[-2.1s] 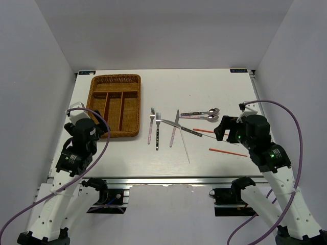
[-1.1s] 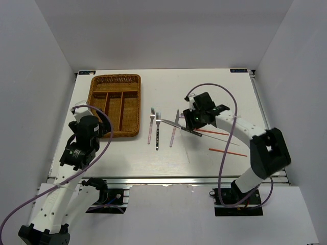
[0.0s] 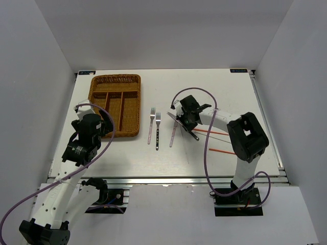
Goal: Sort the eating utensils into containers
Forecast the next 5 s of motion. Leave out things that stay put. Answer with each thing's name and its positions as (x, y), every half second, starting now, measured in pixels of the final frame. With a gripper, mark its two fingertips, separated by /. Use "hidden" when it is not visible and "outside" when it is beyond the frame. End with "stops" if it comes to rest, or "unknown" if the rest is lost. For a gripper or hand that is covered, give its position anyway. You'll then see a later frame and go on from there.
black-handled knife: (183, 126) (159, 110) (133, 101) (131, 108) (131, 114) stops
pink-handled knife: (175, 128) (175, 128) (175, 128) (175, 128) (175, 128) (175, 128) (175, 128) (174, 127) (158, 119) (142, 113) (136, 113)
robot's right gripper: (186, 129)/(187, 128) (165, 110)/(167, 109) (129, 107)/(130, 108) (129, 109)/(132, 109) (128, 102)/(143, 105) (160, 116)/(176, 119) (167, 130)/(178, 132) (171, 133)/(171, 133) (164, 125)/(164, 125) (129, 109)/(129, 109) (126, 114)/(137, 115)

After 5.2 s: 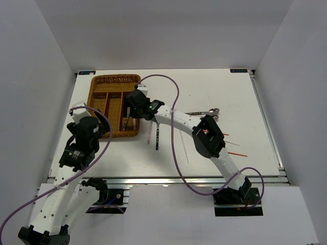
black-handled fork: (158, 131) (158, 131) (158, 130) (159, 129) (156, 125) (149, 128) (134, 120) (118, 111) (112, 113) stops
robot's left gripper: (86, 129)/(103, 120) (87, 129)/(104, 121) (87, 129)/(105, 121) (89, 129)/(107, 121) (132, 125)/(144, 120) (144, 124)/(149, 121) (142, 118)/(142, 118) (112, 99)/(112, 99) (106, 105)/(115, 104) (89, 103)/(106, 96) (90, 118)/(107, 112)
robot's right gripper: (125, 113)/(139, 114) (147, 113)/(160, 113) (156, 132)/(164, 132) (161, 134)/(161, 134) (156, 128)/(157, 128) (147, 135)/(148, 134) (141, 133)/(157, 129) (170, 122)/(185, 120) (163, 128)/(178, 126) (144, 125)/(153, 124) (150, 128)/(151, 128)

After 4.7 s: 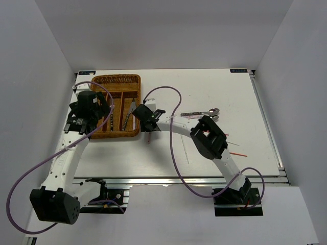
pink-handled fork: (151, 125) (159, 128) (156, 123) (150, 124) (118, 104) (114, 110) (117, 114) (117, 114) (117, 114) (117, 114) hidden
white chopstick: (184, 143) (184, 143) (184, 143) (184, 143) (184, 143) (184, 143) (184, 143) (184, 143) (183, 142) (175, 137) (163, 130)
robot's left gripper: (87, 115)/(104, 108) (104, 119)/(120, 113) (146, 120)/(157, 117) (157, 117)/(157, 117) (116, 94)/(116, 94) (112, 105)/(115, 104) (97, 96)/(113, 91) (87, 121)/(104, 113) (89, 126)/(106, 118) (123, 123)/(135, 119) (149, 121)/(160, 120)
robot's right gripper: (145, 128)/(154, 127) (157, 130)/(158, 130) (155, 126)/(156, 126) (151, 130)/(155, 129) (170, 117)/(185, 116) (177, 122)/(192, 120) (181, 120)/(197, 119) (181, 136)/(190, 134) (181, 137)/(183, 136) (175, 134)/(175, 134) (161, 124)/(161, 124)

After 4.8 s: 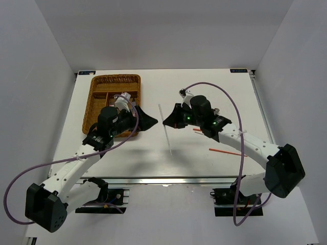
white chopstick: (165, 130) (159, 131) (140, 118) (100, 100) hidden (98, 113) (100, 114) stops
robot's left gripper: (146, 121)/(157, 121) (155, 119)/(161, 118) (135, 96)/(136, 96) (91, 78)/(91, 78) (90, 87)/(90, 87) (88, 93)/(93, 93) (78, 87)/(94, 85) (78, 103)/(96, 96) (92, 127)/(108, 120) (94, 126)/(110, 120) (95, 126)/(112, 120)
robot's right gripper: (163, 122)/(163, 122) (158, 126)/(158, 126) (159, 124)/(169, 122) (173, 126)/(186, 123) (173, 131)/(185, 127) (173, 129)/(185, 125) (177, 125)/(191, 122) (202, 120)/(215, 124) (218, 139)/(225, 147) (218, 148)/(223, 155) (219, 152)/(219, 152)

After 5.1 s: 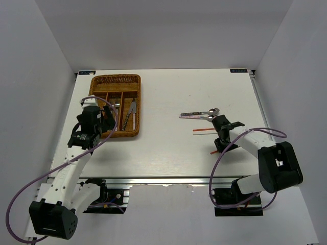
orange chopstick: (228, 148) (206, 138) (164, 124) (148, 125) (120, 109) (103, 110) (99, 115) stops
robot's left gripper: (95, 126)/(112, 120) (110, 123)/(125, 119) (141, 120)/(151, 119) (145, 119)/(153, 118) (133, 101)/(133, 101) (89, 96)/(89, 96) (85, 107)/(97, 107) (73, 103)/(92, 96) (92, 124)/(109, 119) (93, 122)/(110, 118) (95, 123)/(112, 118)
robot's right gripper: (219, 152)/(219, 152) (203, 146)/(203, 146) (165, 134)/(165, 134) (150, 136)/(150, 136) (156, 128)/(169, 126) (181, 127)/(196, 126) (185, 124)/(200, 123) (200, 120)/(211, 126) (209, 131)/(215, 137) (211, 132)/(216, 138) (213, 136)/(214, 137)

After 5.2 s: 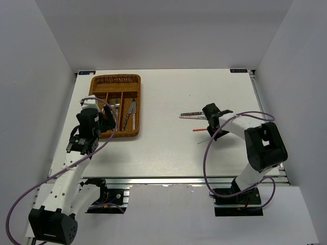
white chopstick: (218, 137) (208, 134) (180, 128) (150, 127) (136, 121) (97, 108) (96, 112) (96, 113) hidden hidden hidden
robot's left gripper: (95, 123)/(112, 118) (101, 122)/(118, 119) (141, 117)/(150, 115) (144, 116)/(152, 115) (140, 108)/(140, 108) (91, 96)/(91, 96) (90, 99)/(93, 99) (80, 93)/(97, 90) (86, 120)/(104, 115) (94, 119)/(111, 114) (95, 120)/(112, 116)
robot's right gripper: (214, 137)/(214, 137) (218, 144)/(218, 144) (177, 129)/(177, 129) (149, 129)/(149, 129) (152, 125)/(158, 124) (184, 121)/(192, 122) (187, 126)/(196, 125) (188, 118)/(203, 122) (203, 129)/(211, 136) stops

